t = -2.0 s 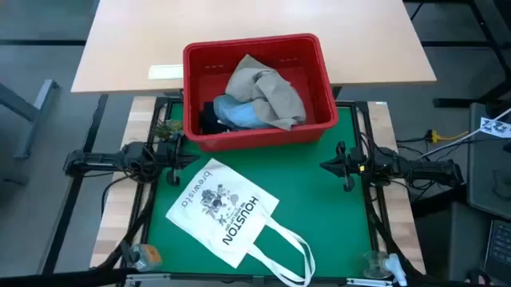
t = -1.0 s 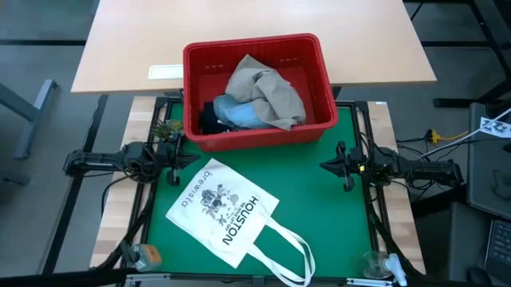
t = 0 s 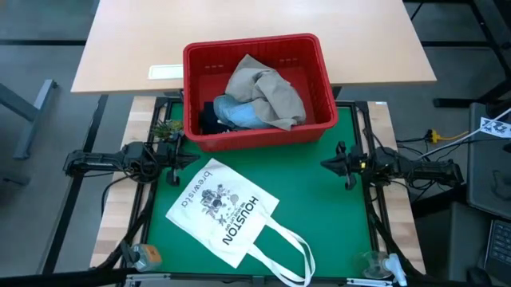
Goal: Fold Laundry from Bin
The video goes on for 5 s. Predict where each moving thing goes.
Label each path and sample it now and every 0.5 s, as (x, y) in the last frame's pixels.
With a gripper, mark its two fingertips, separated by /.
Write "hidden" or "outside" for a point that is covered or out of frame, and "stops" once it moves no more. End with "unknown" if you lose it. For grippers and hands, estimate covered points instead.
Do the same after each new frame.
beige shorts: (266, 92) (266, 92) (266, 92) (266, 92) (266, 92) (266, 92) (266, 92) (266, 87) (285, 93) (300, 93) (300, 92)
robot's left gripper: (201, 158)/(201, 158) (201, 158)/(201, 158) (201, 154)/(201, 154) (201, 154)/(201, 154) (201, 154)/(201, 154) (201, 154)/(201, 154) (201, 154)/(201, 154) (195, 149)/(195, 149) (185, 140)/(184, 145) (179, 126)/(179, 135) (212, 124)/(214, 133)
robot's right gripper: (321, 164)/(321, 163) (335, 152)/(332, 144) (324, 143)/(325, 130) (286, 134)/(290, 121) (275, 123)/(280, 111) (277, 129)/(281, 117) (281, 127)/(282, 123) (285, 102)/(285, 102) (306, 63)/(306, 63) (321, 52)/(321, 52) (321, 49)/(321, 49)

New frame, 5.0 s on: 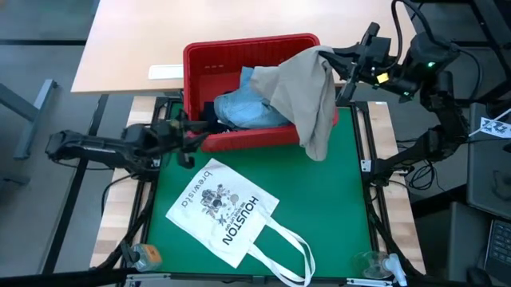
beige shorts: (300, 92) (296, 95) (287, 105) (284, 115) (282, 119) (279, 122) stops
robot's left gripper: (212, 124)/(214, 133) (249, 120)/(251, 130) (263, 112)/(266, 122) (253, 97)/(257, 107) (256, 100)/(259, 111) (262, 107)/(265, 117) (265, 114)/(265, 115) (265, 114)/(265, 114) stops
robot's right gripper: (321, 49)/(321, 49) (313, 53)/(313, 53) (294, 71)/(294, 71) (293, 87)/(293, 87) (289, 97)/(289, 97) (278, 106)/(278, 105) (278, 106)/(278, 105) (280, 112)/(279, 99) (303, 107)/(306, 93) (317, 141)/(319, 128) (324, 172)/(329, 159)

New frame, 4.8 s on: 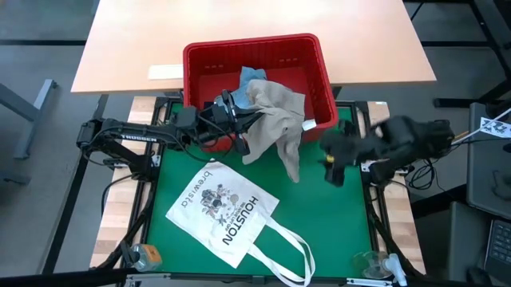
beige shorts: (276, 121) (276, 121) (276, 121) (276, 121) (275, 120) (275, 120) (273, 117) (271, 120) (273, 136) (275, 152) (280, 169)
robot's left gripper: (264, 111)/(264, 111) (264, 111)/(264, 111) (264, 110)/(264, 110) (264, 110)/(264, 110) (264, 110)/(264, 110) (264, 110)/(264, 110) (258, 107)/(258, 107) (233, 115)/(233, 115) (217, 155)/(217, 155) (216, 180)/(216, 180) (220, 218)/(220, 218)
robot's right gripper: (317, 163)/(321, 149) (326, 174)/(333, 164) (301, 180)/(309, 171) (295, 181)/(304, 172) (291, 176)/(300, 168) (289, 171)/(296, 165) (295, 163)/(296, 162) (319, 138)/(319, 137) (327, 149)/(327, 148) (327, 177)/(327, 177) (327, 209)/(327, 208)

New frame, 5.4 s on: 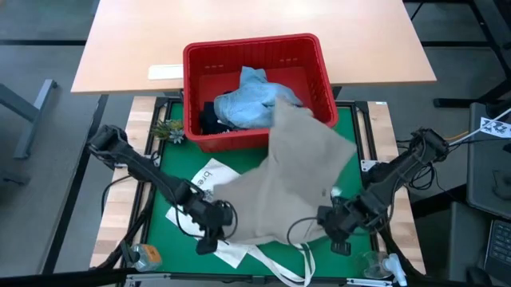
beige shorts: (286, 183) (279, 212) (278, 216) (278, 218) stops
robot's left gripper: (225, 241)/(225, 241) (223, 261)/(223, 261) (222, 264)/(221, 267) (227, 257)/(226, 264) (242, 237)/(242, 243) (260, 201)/(262, 207) (274, 175)/(278, 179) (282, 166)/(285, 169) (284, 165)/(287, 168) (286, 168)/(286, 168) (275, 173)/(275, 173)
robot's right gripper: (331, 235)/(331, 234) (334, 249)/(334, 248) (333, 255)/(333, 254) (337, 259)/(337, 257) (339, 264)/(339, 254) (326, 236)/(327, 225) (319, 217)/(321, 207) (317, 213)/(319, 202) (317, 212)/(319, 201) (315, 209)/(317, 198) (315, 201)/(320, 192)

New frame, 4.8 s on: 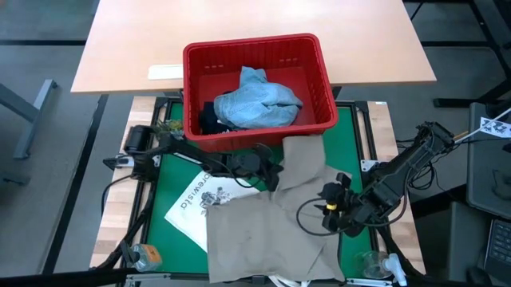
robot's left gripper: (283, 169)/(283, 169) (267, 182)/(267, 182) (261, 185)/(261, 186) (260, 173)/(263, 179) (260, 186)/(263, 193) (269, 174)/(273, 180) (278, 173)/(282, 177) (278, 181)/(281, 183) (280, 184)/(280, 184) (278, 201)/(278, 201) (276, 209)/(276, 209)
robot's right gripper: (314, 205)/(318, 195) (315, 198)/(321, 191) (320, 203)/(326, 197) (329, 219)/(335, 213) (328, 220)/(333, 213) (327, 194)/(333, 187) (325, 188)/(331, 181) (325, 188)/(331, 181) (324, 186)/(330, 178) (318, 173)/(325, 166) (296, 163)/(302, 155)

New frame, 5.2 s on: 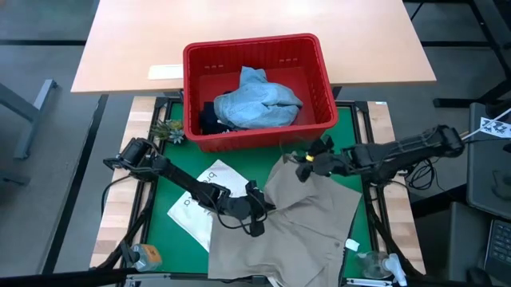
robot's left gripper: (276, 209)/(276, 209) (274, 209)/(274, 209) (273, 210)/(273, 210) (273, 211)/(273, 211) (273, 209)/(274, 212) (279, 205)/(279, 215) (290, 186)/(291, 194) (292, 182)/(293, 189) (295, 195)/(295, 203) (286, 198)/(287, 205) (288, 204)/(290, 210)
robot's right gripper: (293, 155)/(299, 148) (284, 158)/(291, 153) (291, 163)/(298, 158) (294, 178)/(300, 172) (300, 182)/(300, 181) (314, 212)/(314, 211) (311, 216)/(311, 215) (300, 215)/(300, 215) (300, 216)/(300, 215) (304, 223)/(304, 222) (303, 223)/(303, 222)

